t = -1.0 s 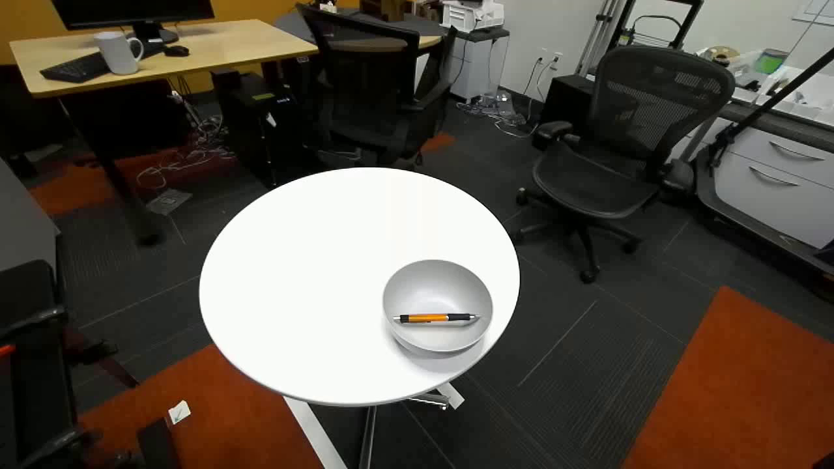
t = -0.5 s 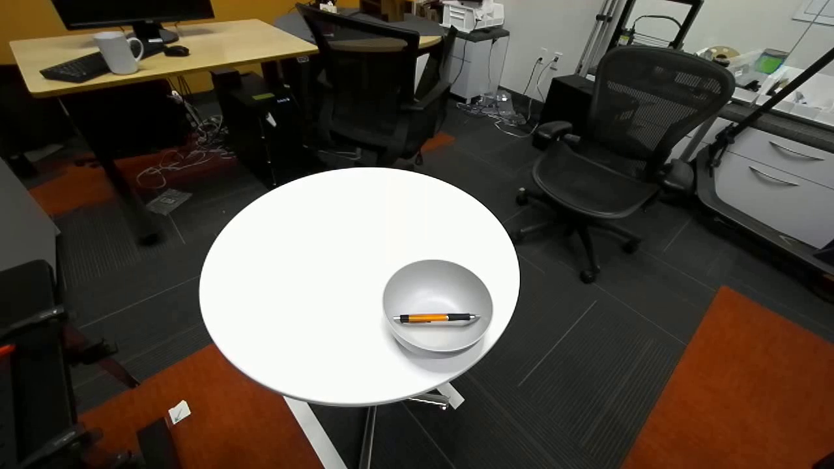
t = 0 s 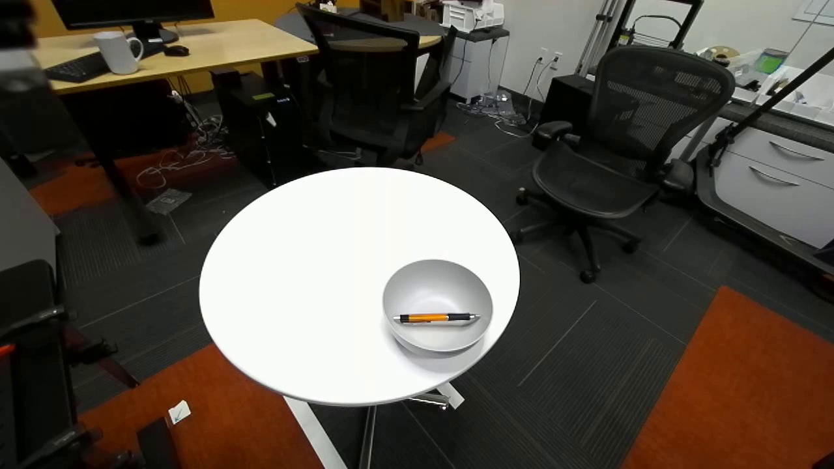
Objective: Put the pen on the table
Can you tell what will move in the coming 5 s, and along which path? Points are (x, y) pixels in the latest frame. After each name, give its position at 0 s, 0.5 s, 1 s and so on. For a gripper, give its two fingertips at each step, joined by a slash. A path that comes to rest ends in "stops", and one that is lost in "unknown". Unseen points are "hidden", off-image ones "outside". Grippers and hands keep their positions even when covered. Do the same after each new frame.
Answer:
orange and black pen: (437, 318) (437, 318) (437, 318) (437, 318) (437, 318) (437, 318) (437, 318) (437, 318) (441, 320) (444, 285) (405, 235)
gripper: (76, 143)/(33, 136) (280, 184)/(226, 161) (379, 224)/(338, 185) (444, 277)/(413, 232) (466, 297)/(442, 254) (467, 318)/(447, 275) (459, 335)/(441, 293) (451, 336)/(441, 312) (451, 328)/(449, 321) (469, 293)/(466, 286) (428, 237)/(424, 232)

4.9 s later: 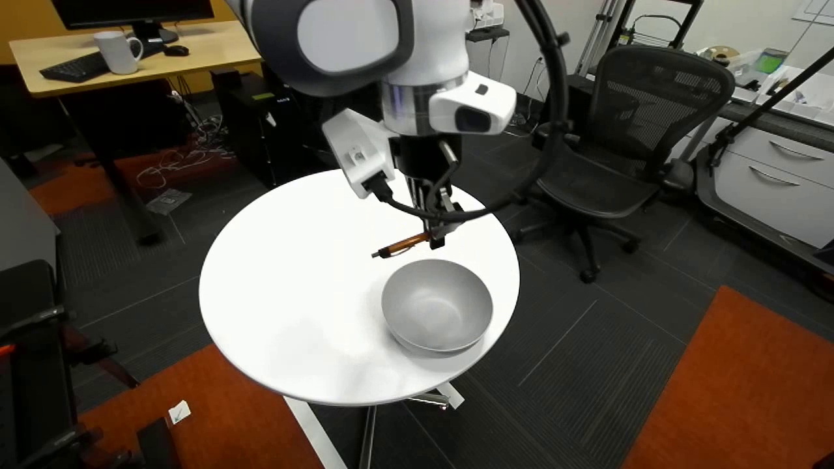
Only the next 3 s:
orange and black pen: (416, 240) (338, 208) (298, 246) (292, 279) (298, 286) (303, 293) (306, 297)
gripper: (439, 246)/(434, 240) (358, 209)/(353, 205) (316, 246)/(311, 243) (314, 277)/(309, 273) (323, 280)/(313, 273) (340, 276)/(312, 257) (344, 274)/(312, 252)

